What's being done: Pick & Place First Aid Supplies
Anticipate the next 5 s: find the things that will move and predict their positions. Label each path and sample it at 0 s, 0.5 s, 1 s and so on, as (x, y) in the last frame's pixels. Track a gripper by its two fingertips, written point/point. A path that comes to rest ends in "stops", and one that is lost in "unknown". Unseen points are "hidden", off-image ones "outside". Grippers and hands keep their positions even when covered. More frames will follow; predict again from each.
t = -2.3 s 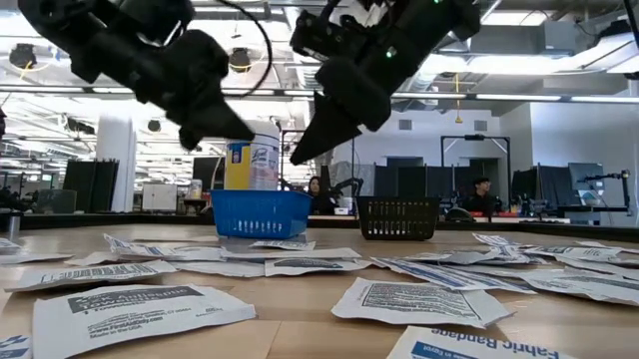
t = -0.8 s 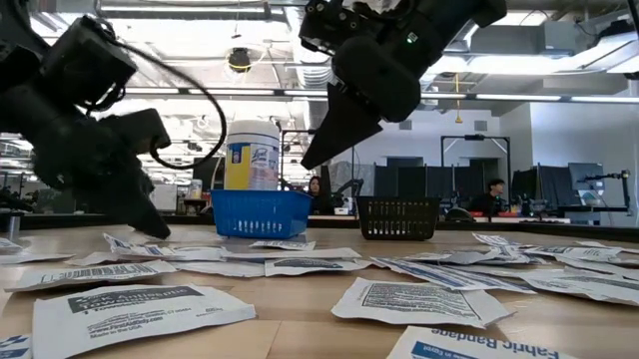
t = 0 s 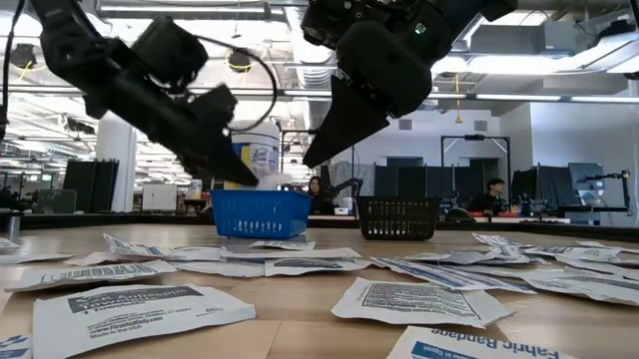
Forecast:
blue and white bandage packet: (6, 245) (6, 245) (6, 245) (6, 246) (21, 237) (97, 188) (174, 140) (241, 115) (266, 175) hidden hidden
robot's left gripper: (257, 188)/(258, 187) (265, 107)/(264, 98) (100, 175)/(90, 166) (7, 233)/outside (11, 232)/outside (6, 249)/outside (88, 180)/(88, 180) (247, 96)/(247, 96) (263, 171)/(264, 171) (274, 134)/(276, 130) (236, 95)/(232, 86)
robot's right gripper: (307, 164)/(307, 164) (306, 164)/(306, 164) (280, 146)/(280, 146) (278, 149)/(278, 149) (280, 151)/(280, 151) (281, 151)/(281, 151) (281, 150)/(281, 150) (280, 149)/(280, 149) (290, 157)/(290, 157) (294, 168)/(294, 168) (292, 166)/(292, 166)

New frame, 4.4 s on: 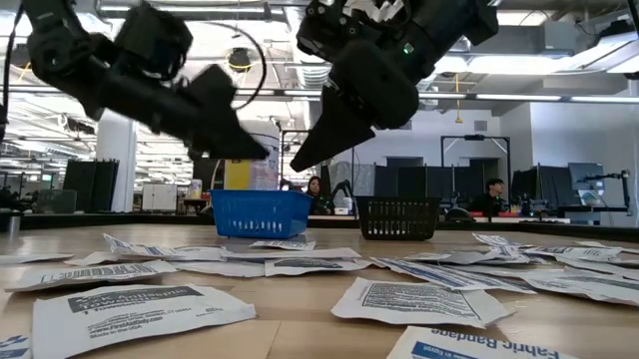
blue and white bandage packet: (142, 248) (142, 248) (142, 248) (142, 248) (142, 248) (124, 251) (86, 250) (120, 240) (120, 248) (121, 248) (137, 244)
robot's left gripper: (268, 158)/(271, 155) (252, 93)/(249, 85) (134, 159)/(128, 150) (108, 248)/(98, 234) (124, 250)/(117, 233) (90, 251)/(87, 246) (109, 242)/(108, 242) (177, 199)/(177, 199) (170, 207)/(167, 202) (173, 253)/(168, 241) (159, 266)/(154, 264)
robot's right gripper: (294, 168)/(294, 168) (293, 167)/(293, 167) (262, 129)/(264, 134) (221, 211)/(224, 212) (198, 228)/(201, 229) (201, 235)/(203, 234) (200, 235)/(202, 234) (204, 241)/(206, 241) (207, 244)/(209, 244) (206, 243)/(208, 243) (211, 249)/(213, 249)

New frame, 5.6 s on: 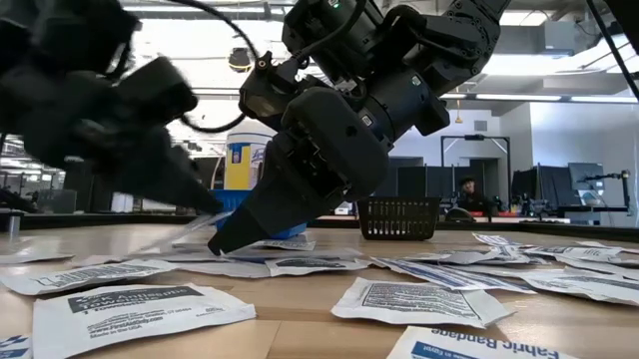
blue and white bandage packet: (181, 233) hidden (262, 167) (264, 189) hidden hidden hidden hidden hidden hidden hidden
blue-striped bandage strip packet: (497, 241) (497, 241) (497, 241) (497, 241) (497, 241) (497, 242) (497, 242) (497, 243) (498, 227) (448, 166) (373, 99)
white antiseptic towelette packet: (200, 251) (202, 247) (204, 246) (207, 250) (212, 255) stops
robot's left gripper: (220, 210)/(220, 210) (270, 187)/(270, 187) (265, 154)/(265, 154) (266, 171)/(267, 170) (268, 143)/(269, 138) (244, 64)/(236, 50) (252, 75)/(246, 63) (252, 80)/(246, 68) (252, 80)/(246, 68) (250, 85)/(244, 73) (260, 90)/(256, 77)
robot's right gripper: (211, 249)/(213, 249) (216, 255)/(217, 255) (218, 257)/(220, 257) (219, 258)/(220, 257) (288, 183)/(288, 186) (456, 157)/(458, 155) (491, 238)/(498, 238) (487, 242)/(494, 242) (491, 256)/(491, 255) (437, 154)/(437, 155) (320, 104)/(321, 104)

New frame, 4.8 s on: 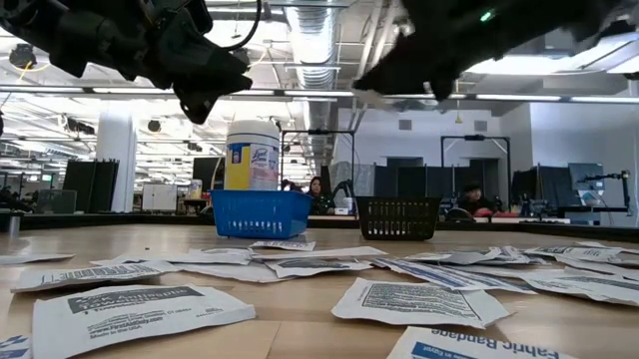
blue-striped bandage strip packet: (373, 99) hidden (284, 127) (284, 129) (279, 122) (277, 117) (275, 114) (274, 113) (273, 114) stops
robot's left gripper: (251, 85)/(245, 72) (276, 134)/(276, 124) (279, 150)/(281, 141) (279, 146)/(279, 146) (277, 146)/(277, 146) (270, 135)/(270, 135) (266, 131)/(266, 131) (265, 131)/(265, 130) (266, 136)/(266, 136) stops
robot's right gripper: (353, 91)/(354, 92) (287, 114)/(288, 114) (279, 104)/(279, 104) (275, 109)/(279, 107) (291, 58)/(306, 56) (268, 111)/(285, 121) (296, 119)/(307, 129) (258, 114)/(273, 125) (255, 116)/(258, 119) (256, 113)/(257, 114) (261, 97)/(261, 98)

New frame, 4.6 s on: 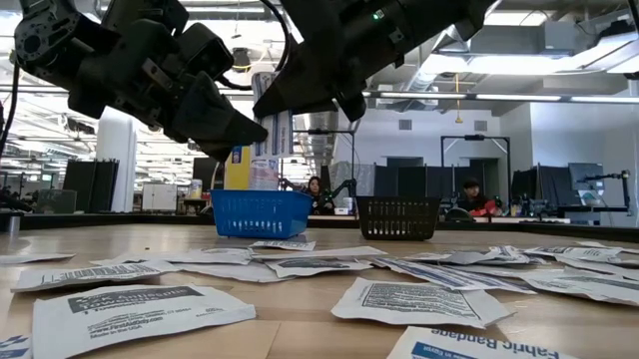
blue-striped bandage strip packet: (272, 116) (272, 118) (273, 121) (274, 122) (274, 119) (276, 112) (279, 100) (281, 93) (280, 95) (282, 98) (285, 101)
robot's left gripper: (265, 138)/(265, 138) (267, 136)/(267, 136) (262, 146)/(262, 146) (263, 145)/(263, 145) (265, 141)/(265, 140) (269, 129)/(269, 128) (271, 121)/(271, 121) (273, 112)/(273, 112) (272, 116)/(272, 115) (270, 129)/(269, 128) (269, 131)/(269, 131)
robot's right gripper: (257, 113)/(257, 113) (261, 97)/(262, 97) (262, 77)/(263, 78) (286, 61)/(287, 62) (309, 97)/(314, 101) (301, 91)/(306, 96) (287, 73)/(292, 79) (255, 91)/(260, 95) (258, 90)/(259, 91) (262, 94)/(262, 94) (265, 88)/(266, 88)

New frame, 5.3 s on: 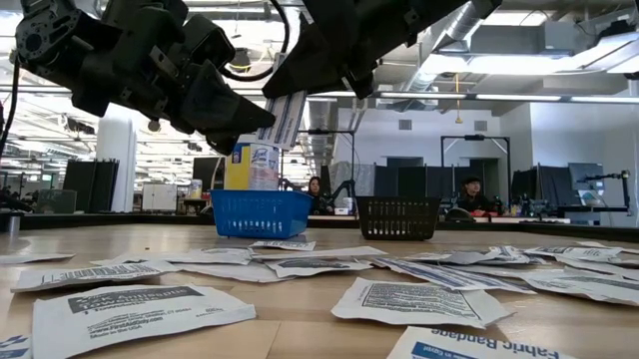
blue-striped bandage strip packet: (286, 104) (280, 132) (280, 157) (272, 174) hidden hidden hidden hidden hidden hidden hidden
blue-striped bandage strip packet: (451, 275) (451, 275) (451, 275) (451, 275) (451, 275) (451, 275) (451, 275) (451, 275) (451, 275) (454, 277) (433, 268)
robot's left gripper: (268, 133)/(268, 132) (264, 145)/(264, 145) (269, 171)/(269, 171) (267, 183)/(267, 182) (274, 161)/(276, 155) (266, 85)/(264, 76) (263, 67)/(263, 66) (257, 75)/(257, 73) (257, 76)/(256, 75) (254, 85)/(254, 83) (250, 97)/(250, 95)
robot's right gripper: (266, 88)/(266, 88) (265, 82)/(268, 84) (273, 49)/(278, 54) (274, 60)/(279, 64) (290, 93)/(294, 95) (282, 102)/(285, 101) (269, 103)/(272, 105) (345, 133)/(332, 135) (492, 194)/(446, 191) (467, 287)/(438, 267) (415, 208)/(412, 205)

